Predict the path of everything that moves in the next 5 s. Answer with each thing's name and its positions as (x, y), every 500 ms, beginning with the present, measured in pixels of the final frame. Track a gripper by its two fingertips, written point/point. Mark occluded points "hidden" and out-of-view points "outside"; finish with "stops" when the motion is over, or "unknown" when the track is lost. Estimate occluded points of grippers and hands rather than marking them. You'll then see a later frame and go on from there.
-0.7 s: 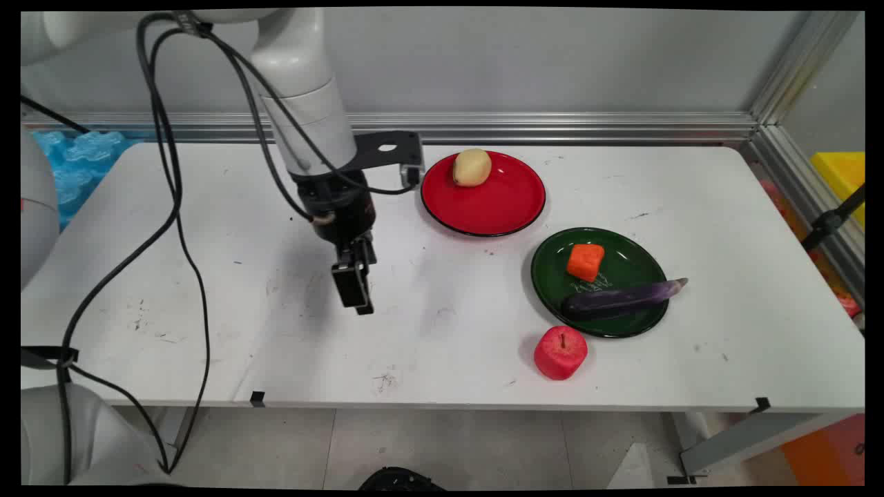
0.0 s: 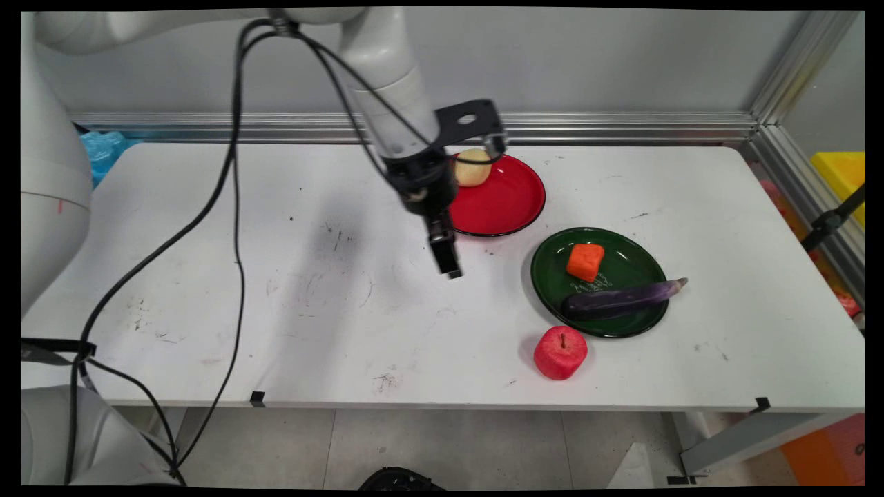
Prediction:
orange carrot piece: (586, 262) (586, 262) (586, 262) (586, 262) (587, 263) (591, 261) (594, 242) (575, 213) (534, 193) (502, 179) (490, 177)
robot gripper: (449, 272)/(456, 276) (515, 262)/(516, 261) (564, 260)/(559, 253) (571, 273)/(568, 256) (578, 279)/(575, 255) (586, 278)/(583, 252) (589, 259)/(584, 236) (570, 230)/(567, 210) (531, 210)/(529, 191) (499, 196)/(498, 177) (488, 193)/(488, 173)

